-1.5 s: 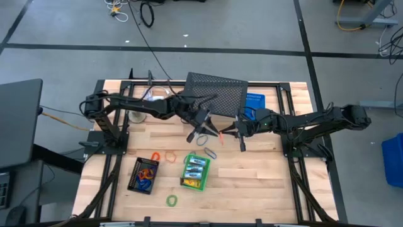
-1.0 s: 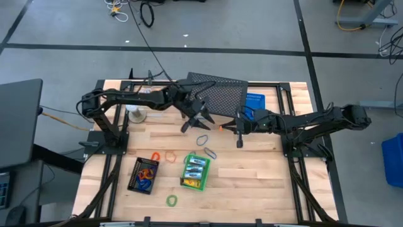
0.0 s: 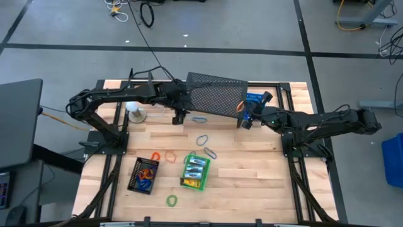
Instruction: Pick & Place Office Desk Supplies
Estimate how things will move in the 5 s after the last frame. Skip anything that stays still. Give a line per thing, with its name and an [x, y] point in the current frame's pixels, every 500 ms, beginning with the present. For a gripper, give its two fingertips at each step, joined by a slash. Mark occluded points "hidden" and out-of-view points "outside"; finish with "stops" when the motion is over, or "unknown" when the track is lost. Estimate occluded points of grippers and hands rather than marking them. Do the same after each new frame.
orange rubber band: [240, 107] hidden hidden hidden hidden [251, 109] [251, 110] stops
robot's left gripper: [190, 106]/[190, 113] [179, 97]/[180, 104] [177, 96]/[179, 103] [177, 96]/[178, 102] [177, 95]/[178, 102] [177, 95]/[178, 102] [177, 95]/[178, 102] [177, 97]/[179, 103] [178, 99]/[179, 105] [183, 107]/[183, 114] [185, 109]/[184, 116]
robot's right gripper: [243, 101]/[243, 101] [254, 94]/[254, 94] [257, 97]/[257, 97] [259, 103]/[259, 103] [256, 106]/[256, 106] [253, 105]/[256, 102] [251, 109]/[258, 102] [251, 116]/[256, 110] [247, 107]/[252, 100] [238, 128]/[238, 121] [228, 146]/[228, 138]

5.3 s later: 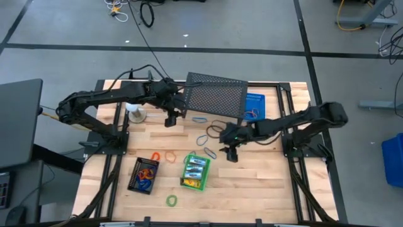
narrow blue rubber band: [210, 153] [210, 153] [210, 153] [210, 153] [211, 153] [211, 153] hidden hidden hidden [235, 100] [244, 98]
robot's left gripper: [185, 109]/[185, 116] [185, 109]/[185, 115] [185, 109]/[185, 115] [185, 109]/[185, 115] [185, 109]/[185, 115] [185, 109]/[185, 116] [185, 109]/[184, 116] [192, 110]/[191, 117] [201, 109]/[199, 116] stops
robot's right gripper: [219, 150]/[220, 143] [214, 154]/[214, 147] [213, 155]/[213, 148] [213, 155]/[213, 150] [215, 154]/[215, 154] [217, 147]/[217, 147] [215, 139]/[215, 139] [215, 127]/[215, 127] [228, 110]/[228, 110] [241, 95]/[241, 95] [258, 91]/[258, 91]

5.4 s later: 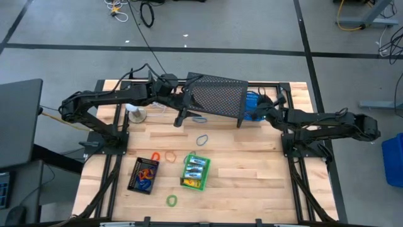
narrow blue rubber band: [251, 96] [253, 105] hidden hidden hidden hidden [254, 113] stops
robot's left gripper: [204, 108]/[202, 116] [204, 108]/[202, 116] [203, 109]/[201, 116] [203, 109]/[201, 116] [200, 98]/[200, 105] [191, 104]/[191, 111] [175, 128]/[175, 134] [174, 147]/[173, 153] [175, 152]/[173, 158] [172, 151]/[171, 156] [171, 152]/[171, 152]
robot's right gripper: [260, 98]/[260, 98] [259, 106]/[259, 106] [253, 107]/[255, 105] [252, 105]/[258, 101] [238, 113]/[241, 106] [233, 128]/[235, 120] [233, 138]/[233, 129] [235, 144]/[234, 135] stops

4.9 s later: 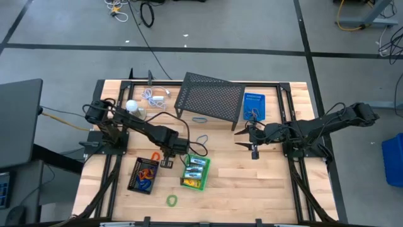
orange rubber band: hidden hidden hidden [209, 118] [216, 115] [222, 115] [225, 115] [225, 115] [226, 116] [229, 114] hidden
robot's left gripper: [171, 153]/[171, 153] [173, 140]/[173, 140] [190, 124]/[190, 124] [208, 114]/[208, 114] [216, 110]/[216, 110] [221, 109]/[221, 109] [225, 110]/[225, 110] [225, 111]/[225, 111] [219, 110]/[219, 114] [209, 108]/[208, 115] [203, 112]/[202, 119]
robot's right gripper: [235, 143]/[235, 134] [235, 142]/[235, 134] [232, 138]/[232, 130] [224, 130]/[225, 122] [223, 125]/[224, 117] [223, 123]/[224, 115] [223, 123]/[224, 115] [223, 120]/[223, 120] [223, 119]/[223, 119] [224, 116]/[224, 116] [238, 105]/[238, 105]

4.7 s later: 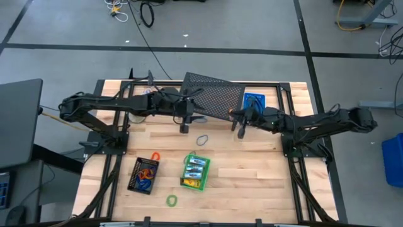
orange rubber band: [230, 112] hidden [251, 110] hidden hidden [249, 109] stops
robot's left gripper: [205, 110]/[205, 117] [202, 111]/[201, 118] [200, 107]/[200, 114] [200, 107]/[200, 114] [199, 108]/[199, 115] [199, 108]/[199, 115] [194, 114]/[194, 120] [193, 131]/[192, 137] [198, 132]/[198, 137] [198, 134]/[198, 139] [199, 136]/[200, 141]
robot's right gripper: [228, 112]/[228, 112] [246, 99]/[246, 99] [257, 93]/[257, 93] [253, 101]/[253, 101] [249, 107]/[251, 105] [247, 108]/[253, 104] [241, 105]/[246, 100] [236, 121]/[238, 113] [236, 127]/[237, 119] stops

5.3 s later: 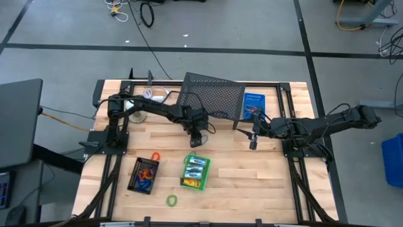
wide blue rubber band: [202, 140] [201, 140] [201, 140] [201, 140] [201, 140] hidden hidden hidden hidden hidden [221, 124]
robot's left gripper: [200, 136]/[201, 140] [200, 136]/[200, 137] [200, 132]/[200, 132] [199, 135]/[199, 139] [200, 133]/[201, 141] [199, 134]/[200, 140] [199, 139]/[199, 139] [199, 140]/[199, 140] [200, 133]/[200, 133] [210, 129]/[210, 129] [221, 117]/[221, 117]

